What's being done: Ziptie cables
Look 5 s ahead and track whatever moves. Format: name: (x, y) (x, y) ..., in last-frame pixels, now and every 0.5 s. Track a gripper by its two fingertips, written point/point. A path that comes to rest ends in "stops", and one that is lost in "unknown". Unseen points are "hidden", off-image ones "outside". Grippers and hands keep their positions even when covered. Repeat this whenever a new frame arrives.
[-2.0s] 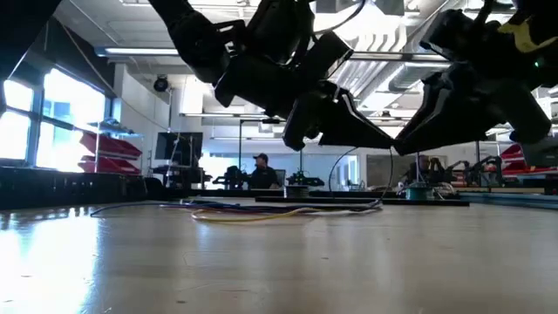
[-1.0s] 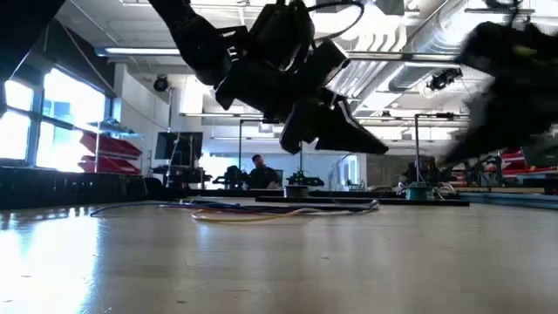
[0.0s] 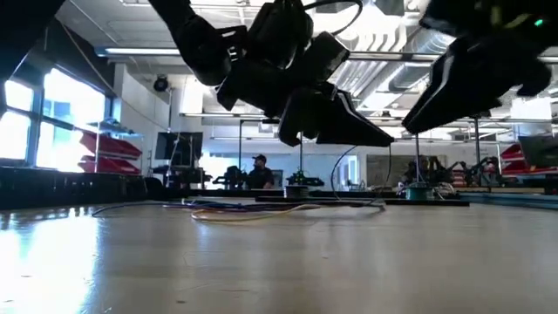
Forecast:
black zip tie: (364, 167) (364, 167) (364, 167) (367, 166) (369, 165) (371, 164) (374, 162) (377, 159) (379, 159) stops
left gripper: (391, 142)/(393, 139) (392, 140)/(394, 137) (392, 141)/(394, 138) (391, 142)/(393, 138) (390, 143)/(392, 138) (390, 142)/(392, 137) (394, 137)/(395, 133) (398, 130)/(399, 125) (404, 132)/(406, 126) (408, 136)/(410, 131) (401, 142)/(403, 137)
right gripper: (412, 133)/(403, 124) (402, 156)/(391, 145) (398, 149)/(392, 142) (412, 136)/(406, 130) (426, 122)/(420, 117) (433, 124)/(428, 119) (420, 143)/(414, 137) (416, 142)/(410, 137) (415, 141)/(410, 136) (416, 142)/(411, 137) (456, 147)/(451, 141)

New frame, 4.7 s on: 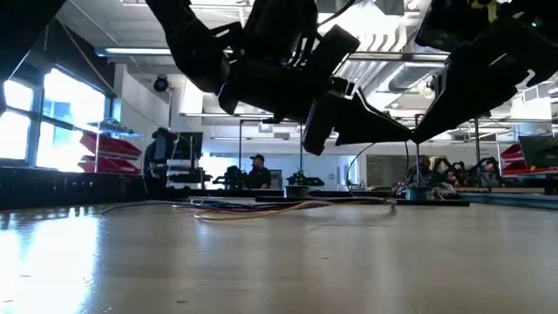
multicolored cable bundle: (267, 207) (263, 208) (267, 209) (269, 209) (270, 209) (274, 204) (286, 190) (270, 201) (318, 212) stops
black zip tie: (381, 161) (382, 160) (383, 163) (382, 164) (382, 164) (391, 155) (449, 143) (453, 167) (501, 204) (506, 204) (507, 204)
left gripper: (409, 137)/(412, 132) (395, 145)/(397, 140) (399, 142)/(401, 137) (402, 140)/(404, 135) (404, 139)/(406, 134) (402, 137)/(404, 133) (402, 137)/(404, 133) (396, 147)/(398, 142) (381, 164)/(383, 160) (321, 109)/(328, 103) (272, 115)/(276, 110)
right gripper: (416, 143)/(412, 137) (482, 149)/(478, 144) (481, 141)/(475, 134) (436, 140)/(429, 132) (418, 139)/(412, 131) (450, 141)/(445, 134) (556, 150)/(556, 145) outside outside outside outside

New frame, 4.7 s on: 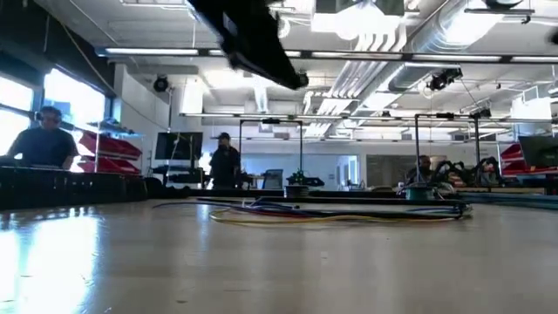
multicolored cable bundle: (323, 212) (323, 212) (323, 212) (318, 213) (313, 213) stops
black zip tie: (507, 204) (507, 204) (507, 204) (502, 205) (497, 205) stops
black zip tie: (283, 202) (283, 202) (283, 202) (283, 202) (283, 202) (283, 202) (283, 202) (282, 157) (289, 181) (296, 204) (296, 204)
left gripper: (296, 87)/(306, 80) (255, 134)/(257, 130) (214, 181)/(208, 179) (206, 144)/(204, 141) (198, 107)/(200, 103) (195, 85)/(199, 80) (197, 85)/(201, 80) (181, 95)/(186, 90) (212, 79)/(216, 71) (242, 64)/(247, 52) (238, 73)/(243, 62)
right gripper: outside outside (342, 206)/(329, 204) (312, 198)/(298, 196) (281, 190)/(267, 188) (262, 190)/(250, 187) (260, 199)/(255, 197) (287, 121)/(282, 119) (313, 141)/(306, 137) (338, 160)/(330, 154) (342, 195)/(330, 192)

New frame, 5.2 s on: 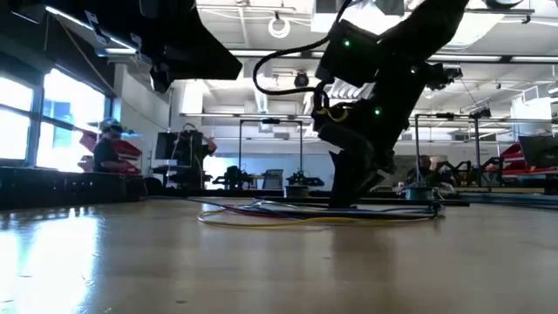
black zip tie: (296, 204) (317, 175) (352, 168) (407, 196) (418, 201) (418, 201) (420, 142) (420, 119) (413, 120) (399, 115) (411, 114)
left gripper: (236, 77)/(242, 65) (253, 76)/(258, 63) (277, 68)/(283, 55) (311, 51)/(317, 36) (314, 43)/(320, 25) (313, 44)/(319, 26) (376, 19)/(379, 7) (465, 18)/(469, 7) (509, 54)/(515, 44) (493, 76)/(499, 66) (485, 87)/(491, 77)
right gripper: (344, 208)/(330, 207) (385, 152)/(376, 149) (410, 118)/(405, 115) outside outside outside (544, 42)/(536, 38) (543, 42)/(536, 38) (536, 41)/(528, 38) (526, 42)/(517, 38) outside

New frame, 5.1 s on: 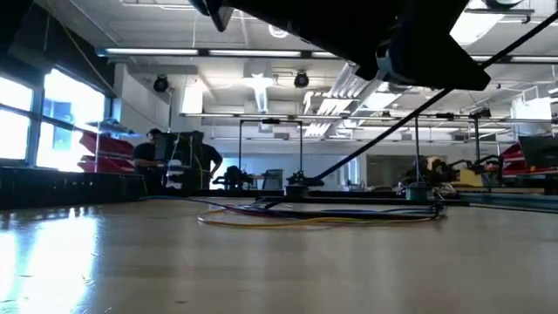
black zip tie: (415, 113) (429, 110) (421, 190) (418, 222) (418, 222) (436, 169) (429, 125) (414, 99) (408, 116) (418, 123) (417, 132)
left gripper: (484, 88)/(490, 78) (507, 62)/(514, 51) (513, 54)/(521, 42) (514, 51)/(523, 38) (516, 65)/(525, 52) (520, 102)/(530, 89) (517, 109)/(527, 96) (509, 106)/(517, 95) (492, 100)/(501, 90) (496, 98)/(504, 87) (499, 96)/(507, 86)
right gripper: outside outside outside outside outside (539, 58)/(530, 54) (529, 69)/(521, 65) (519, 78)/(511, 73) (521, 51)/(512, 44) (524, 24)/(515, 16) (513, 24)/(506, 17)

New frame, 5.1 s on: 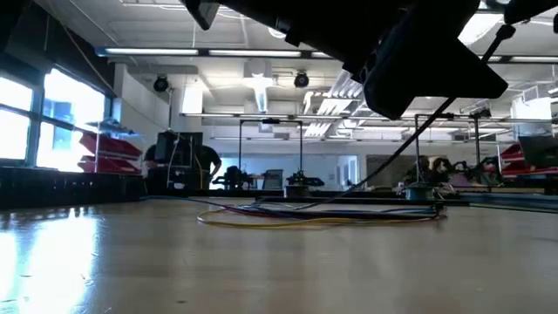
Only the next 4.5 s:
multicolored cable bundle: (310, 214) (310, 214) (310, 214) (310, 214) (310, 214) (311, 211) (315, 207) (318, 202) (321, 197) (325, 192)
black zip tie: (495, 207) (495, 207) (495, 207) (495, 207) (495, 207) (495, 207) (494, 208) (494, 209) (492, 194) (491, 167)
black zip tie: (417, 133) (415, 132) (412, 135) (437, 152) (461, 169) (472, 171) (475, 163) (477, 154) (472, 141) (462, 126)
left gripper: (500, 96)/(507, 85) (502, 94)/(510, 84) (500, 99)/(508, 89) (449, 87)/(460, 77) (397, 75)/(411, 66) (367, 94)/(381, 87) (352, 135)/(363, 129) (336, 176)/(345, 171) (336, 187)/(345, 183) (346, 177)/(355, 174)
right gripper: (511, 24)/(505, 17) (532, 39)/(490, 27) (501, 74)/(473, 59) outside outside outside outside outside outside outside

